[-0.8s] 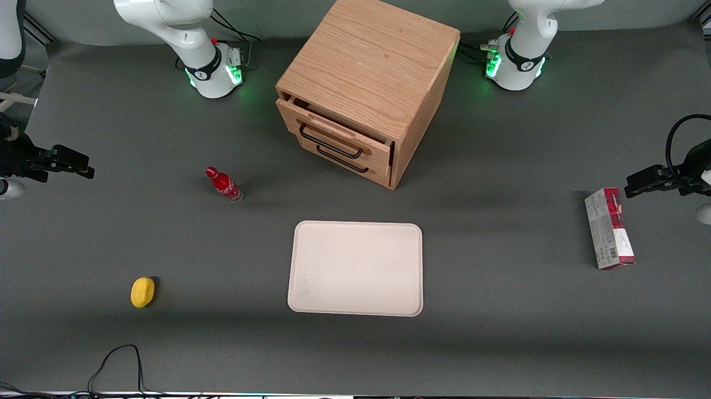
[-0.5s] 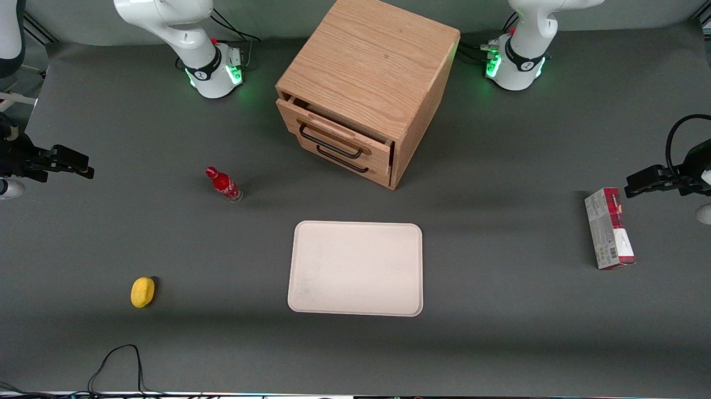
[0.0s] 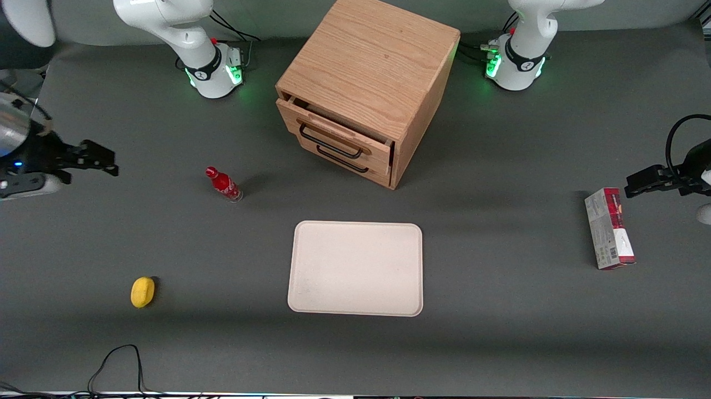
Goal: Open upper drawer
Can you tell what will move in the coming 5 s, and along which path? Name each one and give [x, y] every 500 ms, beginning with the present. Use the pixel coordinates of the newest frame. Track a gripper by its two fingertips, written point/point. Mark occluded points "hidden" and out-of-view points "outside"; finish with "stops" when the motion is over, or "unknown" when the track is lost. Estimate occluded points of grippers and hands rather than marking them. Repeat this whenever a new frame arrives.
wooden upper drawer with black handle: [358, 95] [358, 95] [358, 95] [358, 95] [358, 95] [358, 95] [357, 97] [349, 112] [340, 127] [331, 143] [321, 160]
gripper: [71, 180]/[114, 173] [190, 179]/[229, 159] [267, 153]/[300, 128] [293, 142]/[318, 112] [293, 151]/[316, 119] [306, 163]/[327, 134] [307, 171]/[328, 144] [305, 176]/[326, 149] [295, 199]/[318, 172] [274, 221]/[298, 194] [259, 239]/[284, 213]

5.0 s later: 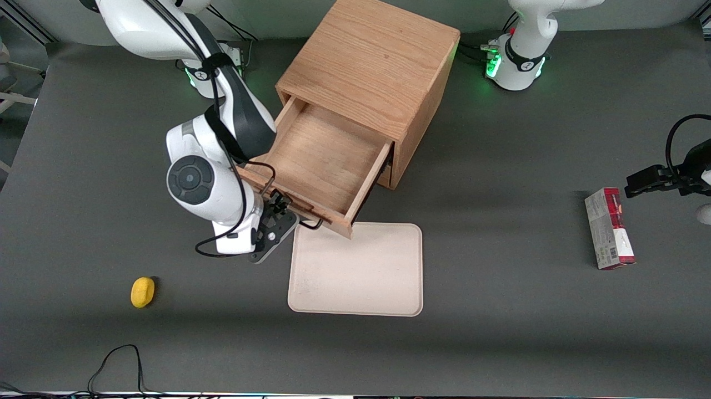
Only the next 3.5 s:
gripper: [259, 239]/[285, 212] [255, 245]/[281, 219] [240, 243]/[269, 214] [158, 234]/[198, 208] [82, 215]/[128, 202] [40, 205]/[85, 197] [46, 190]/[90, 184] [40, 189]/[84, 184]

